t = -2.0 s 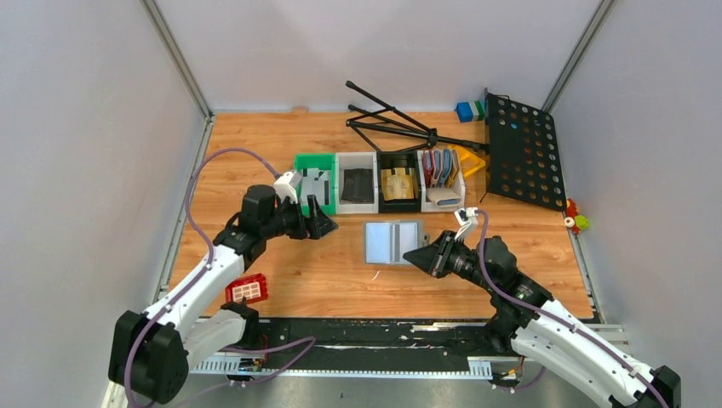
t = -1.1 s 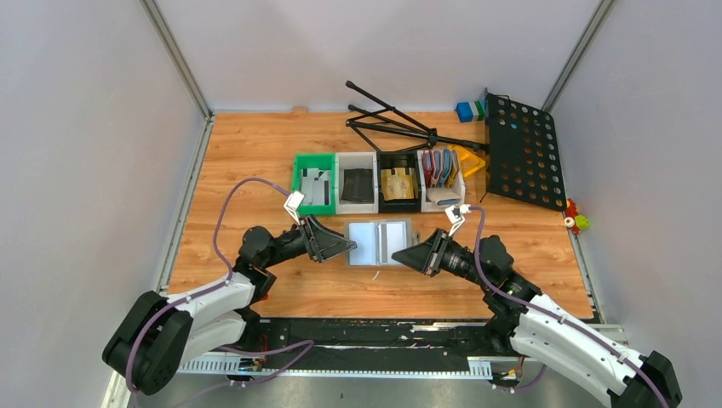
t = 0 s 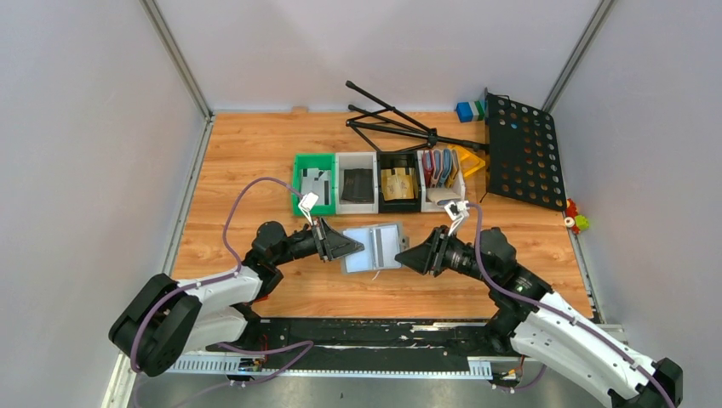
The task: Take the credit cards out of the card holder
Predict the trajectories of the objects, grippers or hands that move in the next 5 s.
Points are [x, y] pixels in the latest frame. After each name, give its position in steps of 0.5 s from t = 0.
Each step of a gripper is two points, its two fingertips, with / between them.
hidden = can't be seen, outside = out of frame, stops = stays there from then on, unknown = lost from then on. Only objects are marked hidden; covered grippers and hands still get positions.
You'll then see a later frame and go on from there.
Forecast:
grey card holder with blue sleeves: [373, 247] [375, 247] [374, 248] [373, 249] [374, 250] [377, 254] [382, 258] [382, 260] [383, 261] [386, 262] [388, 265]
robot's left gripper: [363, 245]/[363, 245] [364, 244]/[364, 244] [364, 245]/[364, 245] [366, 247]/[366, 248] [369, 248]/[370, 248] [374, 250]/[374, 250] [376, 256]/[377, 257] [375, 257]/[376, 257] [377, 254]/[378, 255] [382, 255]/[384, 256] [382, 258]/[389, 260]
robot's right gripper: [396, 256]/[400, 255] [399, 256]/[401, 256] [397, 259]/[398, 259] [392, 260]/[393, 259] [392, 260]/[393, 259] [393, 259]/[395, 259] [391, 265]/[402, 263] [388, 266]/[409, 264] [393, 266]/[407, 265] [387, 269]/[396, 267] [396, 267]/[399, 267]

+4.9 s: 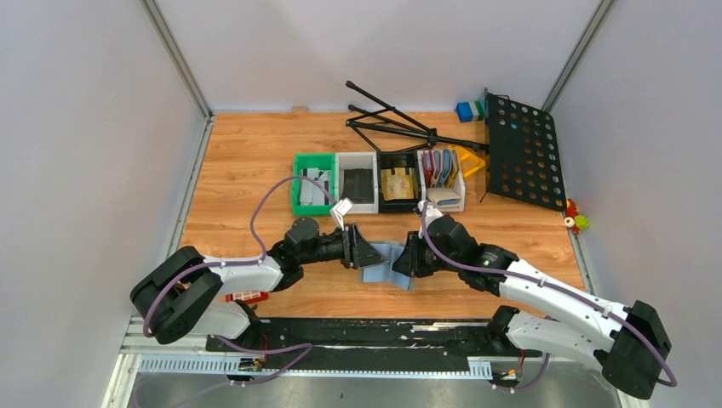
silver credit card: hidden hidden hidden hidden [375, 266] [373, 270] [375, 272] [379, 268] [382, 265] [384, 264] [389, 260]
robot's left gripper: [383, 258]/[389, 259] [384, 261]/[392, 264] [383, 262]/[397, 267] [382, 266]/[388, 268] [378, 271]/[379, 271] [375, 275]/[376, 275] [378, 277]/[379, 277] [384, 273]/[384, 273] [388, 271]/[388, 271] [389, 269]/[389, 269] [382, 265]/[382, 265]
robot's right gripper: [394, 267]/[396, 266] [395, 266]/[397, 266] [398, 263]/[401, 263] [396, 262]/[399, 262] [400, 270]/[411, 268] [417, 264]/[431, 261] [391, 269]/[399, 266] [391, 268]/[397, 267] [391, 265]/[395, 265] [392, 264]/[392, 264] [397, 261]/[397, 261]

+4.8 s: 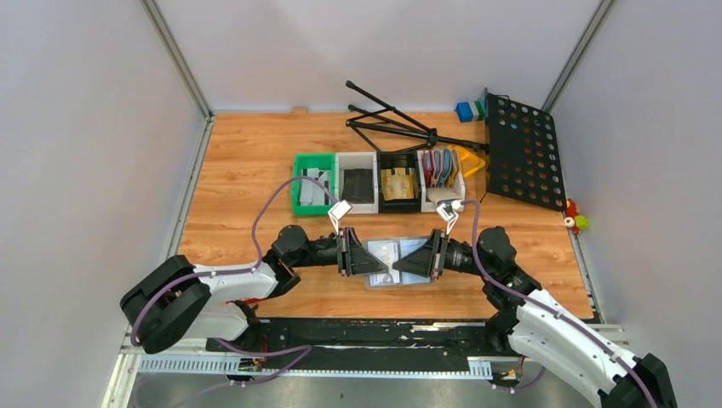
grey card holder with blue sleeves: [398, 263] [387, 263] [370, 265] [345, 266] [331, 261] [331, 263] [343, 261] [359, 256] [374, 249] stops
silver credit card: [385, 263] [393, 257] [389, 243] [355, 212] [321, 189] stops
robot's left gripper: [388, 267]/[388, 268] [379, 264]/[379, 264] [364, 266]/[364, 266] [332, 271]/[333, 271] [317, 267]/[318, 267] [317, 268]/[318, 268] [330, 268]/[331, 268] [352, 260]/[353, 260] [366, 253]/[367, 253] stops
robot's right gripper: [393, 264]/[393, 264] [400, 260]/[400, 260] [403, 248]/[403, 248] [361, 209]/[362, 209] [322, 184]/[323, 184] [314, 177]/[324, 177] [346, 205]/[370, 198] [390, 255]/[411, 244] [398, 265]/[416, 259] [408, 256]/[419, 254] [402, 258]/[411, 256]

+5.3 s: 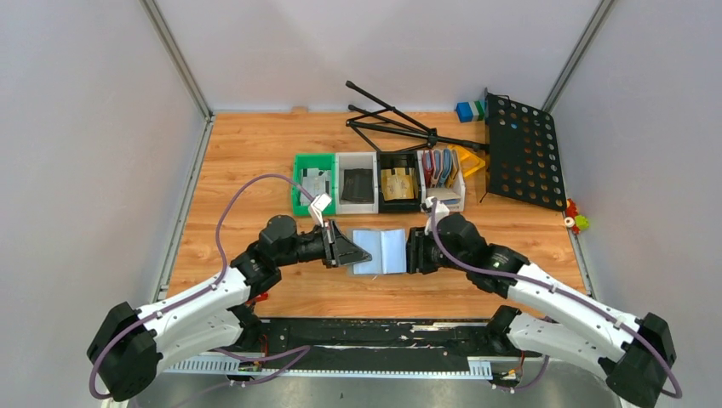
grey card holder with blue sleeves: [379, 251] [374, 257] [373, 255] [370, 264] [370, 273] [383, 277] stops
robot's left gripper: [370, 256]/[371, 256] [367, 261]/[368, 260] [363, 258]/[365, 258] [357, 266]/[360, 266] [350, 266]/[362, 268] [365, 270]/[374, 272] [385, 278]/[390, 279] [386, 282]/[391, 283] [339, 241]/[365, 248] [267, 214]/[299, 211] [239, 201]/[271, 196]
robot's right gripper: [393, 262]/[402, 260] [390, 264]/[401, 260] [403, 260]/[429, 255] [402, 265]/[424, 263] [401, 264]/[420, 262] [406, 270]/[421, 269] [410, 279]/[423, 279] [415, 269]/[427, 270] [429, 238]/[461, 241] [477, 203]/[511, 216] [480, 209]/[515, 214]

